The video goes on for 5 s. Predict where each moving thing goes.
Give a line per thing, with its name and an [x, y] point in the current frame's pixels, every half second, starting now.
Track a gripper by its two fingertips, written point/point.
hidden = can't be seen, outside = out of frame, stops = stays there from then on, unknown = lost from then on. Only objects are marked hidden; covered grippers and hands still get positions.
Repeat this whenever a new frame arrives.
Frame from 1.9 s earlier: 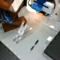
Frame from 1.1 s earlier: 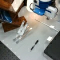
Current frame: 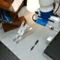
gripper: [43, 25]/[51, 29] [45, 29]/[53, 33] [44, 33]/[52, 35] [44, 35]/[52, 37] [45, 37]/[52, 38] [46, 38]/[52, 38] [48, 38]/[54, 38] [49, 39]/[55, 38] [49, 40]/[55, 39] [49, 41]/[55, 40] [51, 41]/[53, 40]

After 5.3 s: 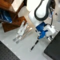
black box lid with white tab: [54, 47] [54, 47] [55, 47] [56, 46] hidden hidden hidden hidden hidden hidden hidden
gripper: [51, 40]/[53, 40] [52, 40]/[52, 40] [53, 38]/[54, 38] [56, 37]/[57, 36] outside outside outside outside outside outside outside

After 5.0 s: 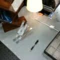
gripper: outside outside outside outside [59, 21]/outside [56, 18]/outside [56, 15]/outside [56, 12]/outside [57, 13]/outside [57, 16]/[57, 16] [57, 17]/[57, 17]

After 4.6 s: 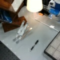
gripper: [57, 16]/[57, 16] [57, 17]/[57, 18] [56, 22]/[56, 22] [55, 24]/[55, 24] [55, 26]/[55, 26] [55, 27]/[55, 27] [55, 28]/[55, 28] [55, 28]/[55, 28] [55, 25]/[55, 25] [55, 22]/[55, 22] [54, 21]/[56, 21]

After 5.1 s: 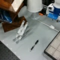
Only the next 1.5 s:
gripper: [54, 20]/[57, 22] [50, 18]/[57, 21] [46, 17]/[53, 21] [41, 19]/[48, 23]

